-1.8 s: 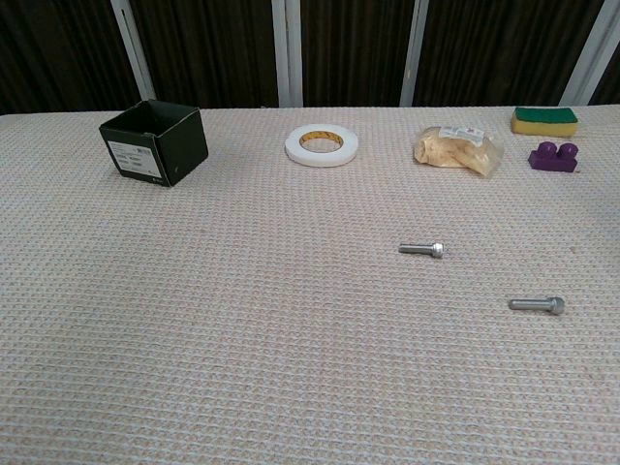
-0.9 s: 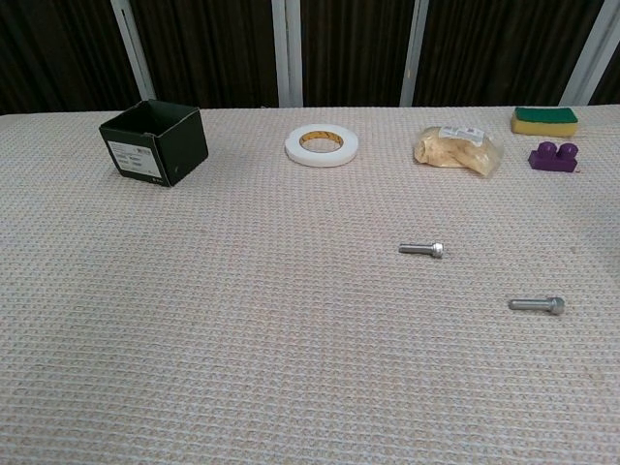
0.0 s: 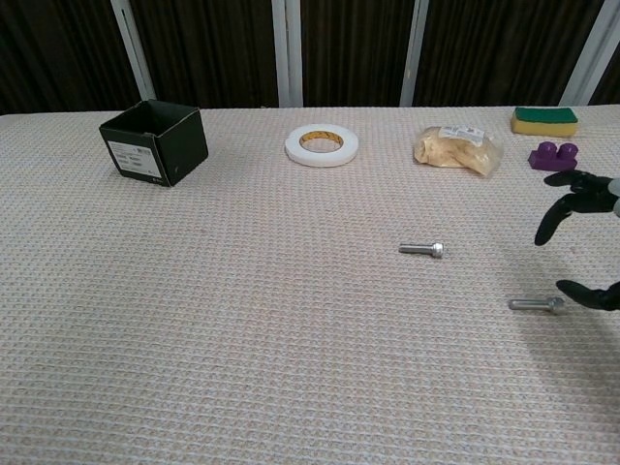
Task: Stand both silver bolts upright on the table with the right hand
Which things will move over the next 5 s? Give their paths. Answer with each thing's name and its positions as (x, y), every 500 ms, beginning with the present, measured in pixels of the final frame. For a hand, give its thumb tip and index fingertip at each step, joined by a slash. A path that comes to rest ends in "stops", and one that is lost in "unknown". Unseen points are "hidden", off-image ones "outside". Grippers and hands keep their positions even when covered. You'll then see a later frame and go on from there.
silver bolt: (538, 305) (538, 305) (538, 305) (538, 305) (537, 305) (537, 306) (534, 307) (524, 299) (512, 291) (513, 282) (531, 271)
right robot hand: (558, 284)/(539, 242) (511, 293)/(499, 262) (520, 304)/(511, 278) (527, 314)/(521, 293) (522, 314)/(521, 298) (516, 313)/(518, 300) (513, 315)/(515, 301) (505, 301)/(508, 285) (503, 291)/(506, 276) (509, 281)/(513, 267) (528, 268)/(533, 255)

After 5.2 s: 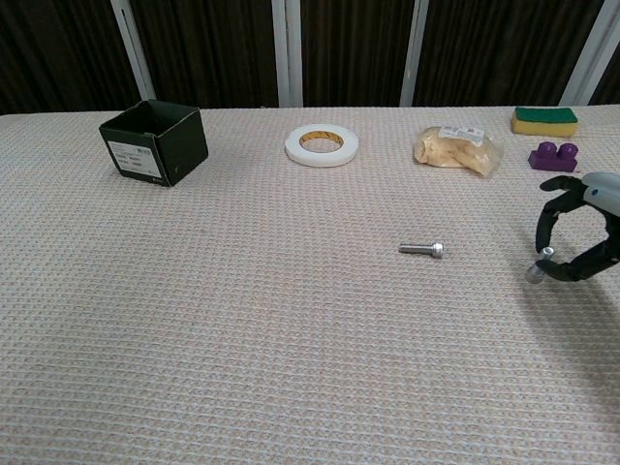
silver bolt: (540, 266) (551, 271) (557, 274) stops
right robot hand: (537, 263)/(542, 250) (548, 267)/(553, 254) (555, 270)/(559, 258) (557, 273)/(561, 262) (561, 276)/(558, 261) (552, 271)/(535, 209) (483, 254)/(466, 182) (425, 256)/(418, 201) (415, 259)/(414, 223) (410, 258)/(411, 235) (406, 257)/(409, 242)

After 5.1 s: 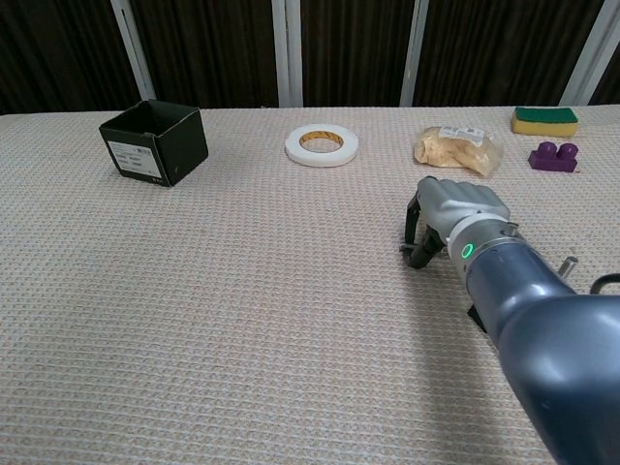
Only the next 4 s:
silver bolt: (422, 250) (418, 248) (412, 240) (408, 236) stops
right robot hand: (406, 257)/(409, 243) (401, 254)/(403, 240) (398, 242)/(401, 230) (398, 236)/(402, 223) (397, 235)/(402, 221) (401, 232)/(404, 218) (414, 237)/(406, 214) (405, 211)/(403, 161) outside

